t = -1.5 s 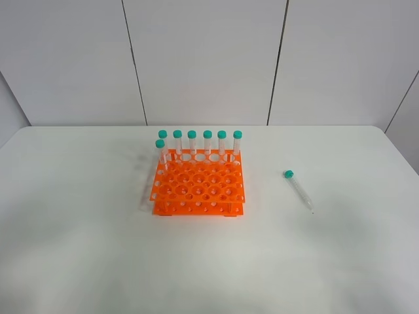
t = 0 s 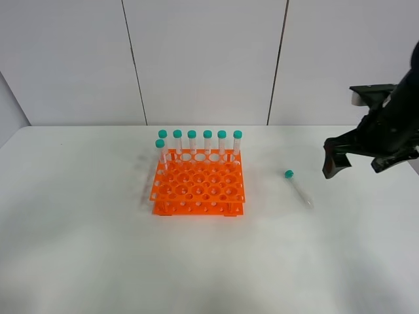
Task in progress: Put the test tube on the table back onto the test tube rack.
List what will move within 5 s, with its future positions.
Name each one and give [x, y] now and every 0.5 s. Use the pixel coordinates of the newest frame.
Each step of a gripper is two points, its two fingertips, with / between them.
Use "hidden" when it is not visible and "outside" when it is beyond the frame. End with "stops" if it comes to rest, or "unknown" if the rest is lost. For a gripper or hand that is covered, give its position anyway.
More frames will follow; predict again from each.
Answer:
clear test tube with green cap: [300, 190] [300, 190] [300, 190] [300, 190] [300, 189] [305, 156] [260, 143] [230, 137] [219, 130] stops
left gripper: outside outside outside outside outside outside outside outside [53, 112]/[3, 134] [150, 105]/[122, 134] [199, 95]/[174, 127]
right gripper: [327, 178]/[377, 172] [306, 184]/[350, 178] [285, 190]/[322, 184] [283, 195]/[319, 189] [295, 199]/[311, 196] [304, 168]/[312, 166] [261, 157]/[275, 157] [232, 151]/[249, 153] [220, 143]/[238, 147] [218, 141]/[237, 145] [217, 139]/[236, 143]

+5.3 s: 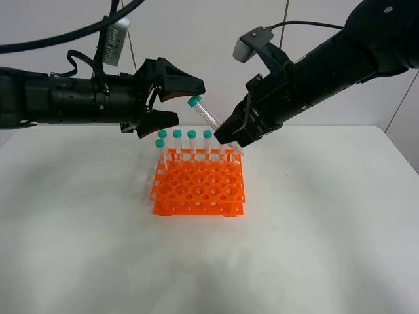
clear test tube with green cap: [217, 127] [217, 126] [217, 125] [217, 124] [217, 124] [217, 124] [217, 124] [218, 124] [220, 125] [214, 121] [204, 115]
left gripper: [204, 87]/[179, 119] [206, 83]/[187, 109] [207, 88]/[192, 108] [207, 92]/[197, 107] [207, 95]/[198, 107] [206, 96]/[198, 107] [206, 96]/[198, 107] [206, 96]/[198, 107] [208, 96]/[200, 107] [203, 91]/[195, 102] [194, 84]/[186, 94]
right gripper: [217, 139]/[236, 143] [217, 138]/[236, 141] [217, 137]/[235, 140] [217, 136]/[235, 139] [217, 138]/[236, 140] [217, 133]/[241, 132] [243, 110]/[274, 101] [323, 118]/[375, 115] [369, 220]/[408, 219] outside outside

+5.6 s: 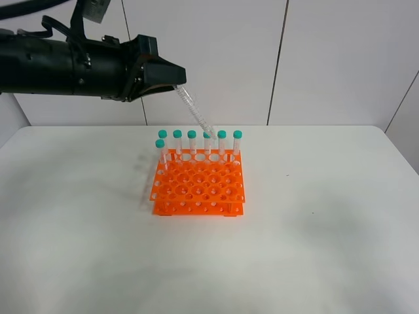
clear test tube with green cap: [192, 108] [143, 109] [151, 128] [159, 133] [168, 138] [175, 141] [179, 147] [178, 152] [176, 154] stops
left gripper: [185, 76]/[177, 85] [146, 80]/[138, 87] [168, 111]/[152, 107] [176, 115]/[160, 112] [185, 119]/[169, 117] [194, 121]/[177, 120] [197, 130]/[180, 128] [196, 134]/[179, 132] [193, 137]/[177, 135] [193, 137]/[177, 135] [194, 141]/[177, 139]

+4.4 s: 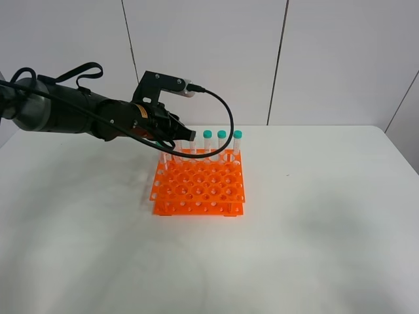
clear test tube with green cap: [176, 153] [176, 156] [177, 158] [177, 161] stops
left gripper: [193, 136]/[177, 135] [194, 140]/[177, 138] [194, 144]/[178, 141] [194, 149]/[177, 145] [194, 151]/[177, 147] [194, 152]/[177, 147] [195, 152]/[178, 148] [196, 152]/[180, 148] [196, 149]/[183, 141] [196, 145]/[186, 134] [163, 156]/[137, 147]

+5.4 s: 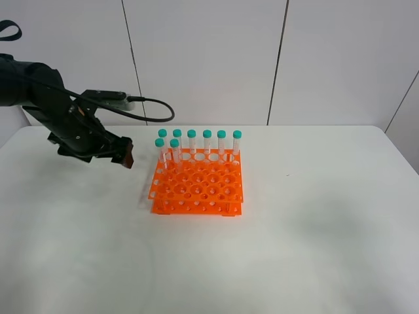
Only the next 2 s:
left gripper: [130, 167]/[88, 162] [95, 193]/[50, 192] [41, 233]/[0, 232] outside outside

